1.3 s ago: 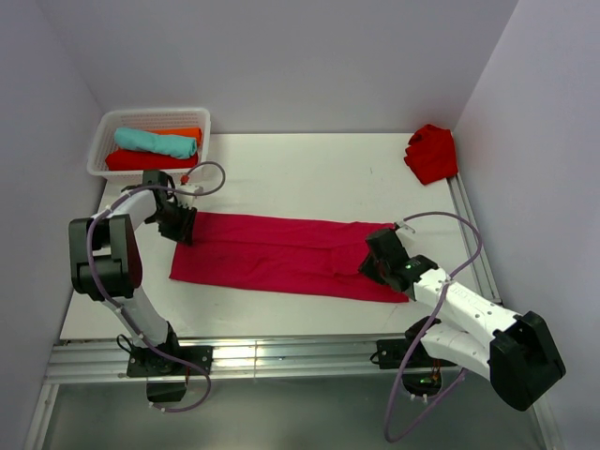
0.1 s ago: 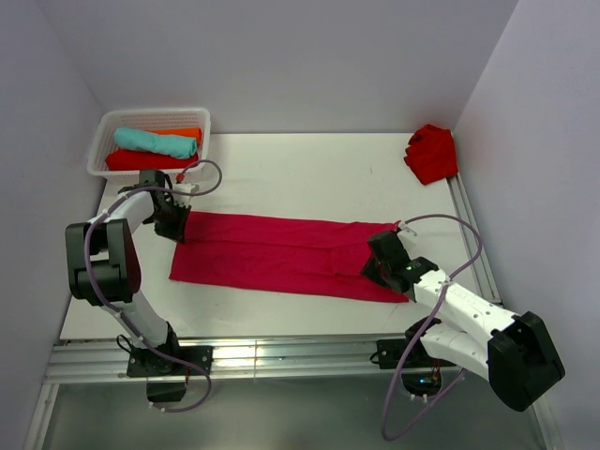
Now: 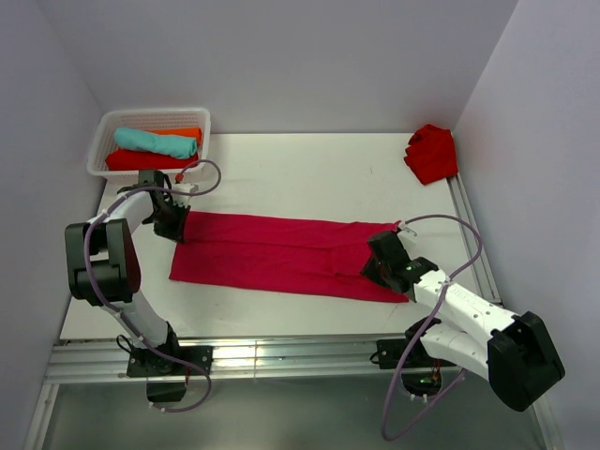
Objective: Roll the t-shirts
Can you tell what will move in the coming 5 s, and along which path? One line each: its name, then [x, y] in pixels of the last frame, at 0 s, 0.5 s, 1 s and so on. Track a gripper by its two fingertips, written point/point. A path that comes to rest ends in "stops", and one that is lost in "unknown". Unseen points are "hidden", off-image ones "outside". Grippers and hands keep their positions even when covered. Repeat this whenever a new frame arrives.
long folded crimson t-shirt: [291, 256] [291, 256] [291, 256] [291, 256] [291, 256] [295, 253] [319, 247] [336, 244] stops
robot's left gripper: [183, 242]/[183, 242] [181, 241]/[181, 241] [177, 232]/[188, 235] [182, 218]/[192, 222] [189, 216]/[198, 221] [192, 213]/[201, 217] [194, 214]/[202, 218] [196, 218]/[206, 222] [206, 217]/[216, 218] [217, 216]/[227, 217] [221, 216]/[229, 216]
robot's right gripper: [364, 270]/[371, 274] [364, 271]/[372, 276] [364, 252]/[377, 261] [381, 240]/[395, 251] [387, 261]/[404, 273] [394, 259]/[394, 259] [423, 247]/[423, 247] [434, 244]/[445, 252] [380, 230]/[392, 239] [269, 242]/[282, 247] [226, 258]/[239, 260]

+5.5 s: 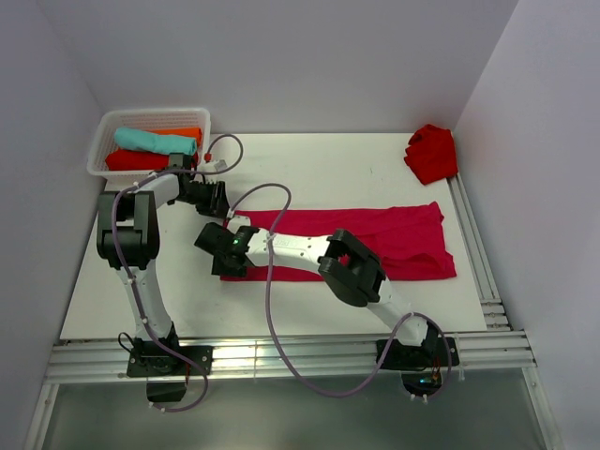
robot's left gripper: [228, 217]/[234, 218] [231, 218]/[231, 219] [231, 219]/[231, 219] [233, 215]/[233, 215] [242, 210]/[242, 210] [254, 214]/[254, 214] [251, 214]/[259, 217] [252, 199]/[265, 204] [239, 214]/[251, 218] [243, 218]/[253, 221] [246, 219]/[255, 222]
robot's right gripper: [221, 273]/[233, 274] [227, 275]/[228, 275] [228, 275]/[228, 275] [233, 270]/[233, 270] [247, 272]/[247, 272] [255, 274]/[255, 274] [256, 276]/[258, 276] [260, 277]/[262, 277] [262, 273]/[268, 275] [253, 268]/[261, 270] [258, 274]/[260, 274]

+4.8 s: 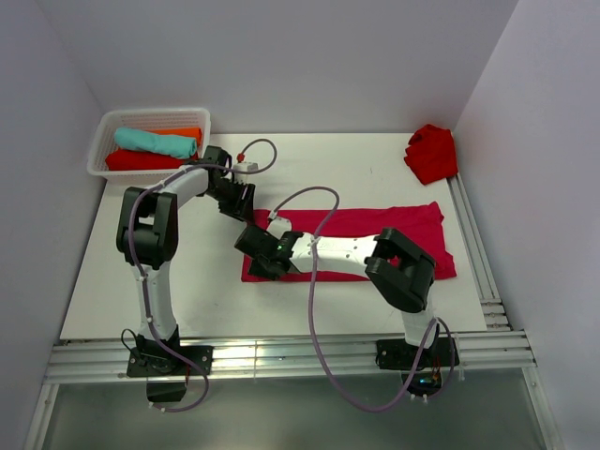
long folded crimson t-shirt: [348, 244] [348, 244] [348, 244] [348, 244] [348, 244] [348, 244] [348, 244] [336, 247] stops
robot's left gripper: [245, 220]/[255, 222] [246, 219]/[255, 221] [246, 219]/[256, 221] [250, 220]/[258, 221] [253, 222]/[256, 223] [254, 223]/[256, 223] [255, 223]/[255, 223] [241, 223]/[241, 223] [236, 220]/[237, 220] [238, 214]/[243, 216] [232, 207]/[244, 210]
robot's right gripper: [254, 271]/[261, 273] [265, 278]/[265, 278] [264, 274]/[271, 276] [236, 260]/[245, 262] [243, 269]/[254, 270] [242, 269]/[255, 270] [250, 273]/[252, 273] [236, 276]/[236, 276] stops

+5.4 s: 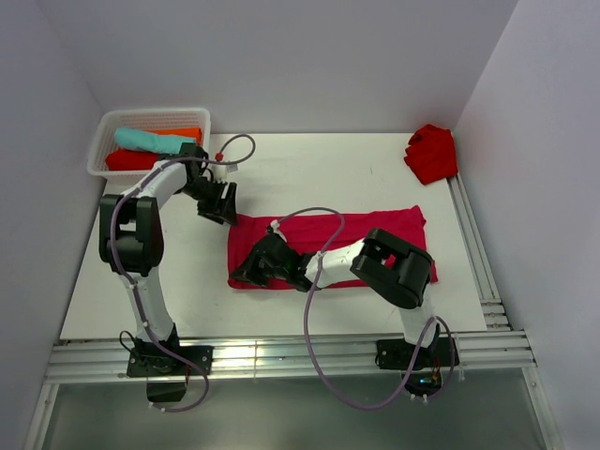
robot's left gripper: [224, 223]/[238, 224] [237, 233]/[239, 233] [243, 234]/[243, 234] [243, 230]/[243, 230] [243, 230]/[243, 230] [244, 230]/[244, 230] [243, 230]/[243, 230] [243, 231]/[243, 231] [243, 215]/[251, 216] [232, 215]/[240, 216] [231, 229]/[238, 229]
robot's right gripper: [232, 275]/[232, 275] [233, 275]/[233, 275] [241, 276]/[241, 276] [232, 263]/[240, 265] [225, 246]/[236, 249] [232, 246]/[243, 249] [232, 247]/[244, 249] [237, 248]/[237, 248] [237, 250]/[237, 250] [240, 252]/[240, 252] [236, 244]/[236, 244]

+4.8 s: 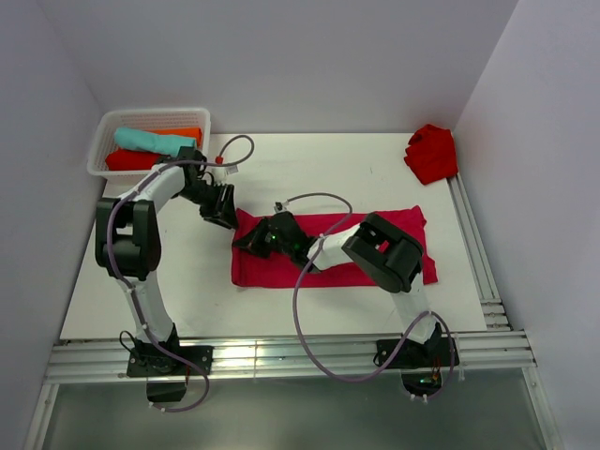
robot's left gripper: [232, 227]/[239, 227] [232, 234]/[239, 234] [235, 238]/[242, 238] [241, 232]/[249, 231] [249, 230]/[249, 230] stops
robot's right gripper: [235, 244]/[235, 244] [240, 248]/[240, 248] [242, 250]/[242, 250] [244, 251]/[244, 251] [246, 250]/[247, 251] [246, 247]/[255, 252] [238, 260]/[249, 264] [246, 269]/[247, 270] [248, 275]/[248, 275] [244, 273]/[248, 275] [247, 261]/[257, 264]

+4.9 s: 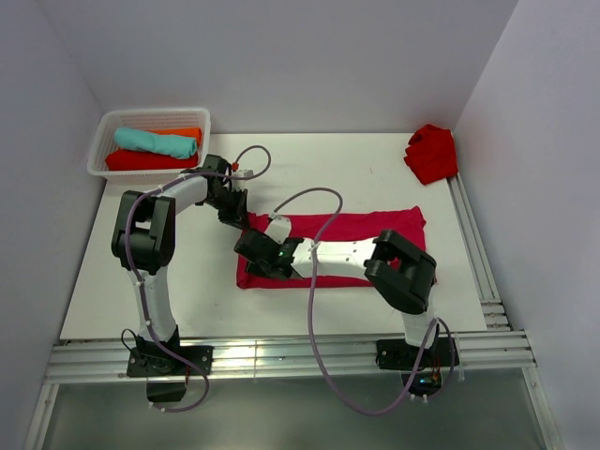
robot's left gripper: [249, 230]/[249, 230] [249, 230]/[249, 230] [249, 230]/[249, 230] [249, 230]/[249, 230] [249, 230]/[249, 230] [241, 223]/[250, 224] [226, 216]/[236, 217] [239, 233]/[246, 233] [247, 232]/[247, 232] stops
robot's right gripper: [250, 266]/[260, 268] [234, 244]/[243, 246] [240, 242]/[249, 244] [241, 246]/[251, 247] [243, 248]/[250, 248] [242, 248]/[244, 249] [240, 249]/[242, 250] [242, 250]/[242, 251] [243, 248]/[245, 251] [242, 246]/[254, 252] [245, 259]/[260, 263]

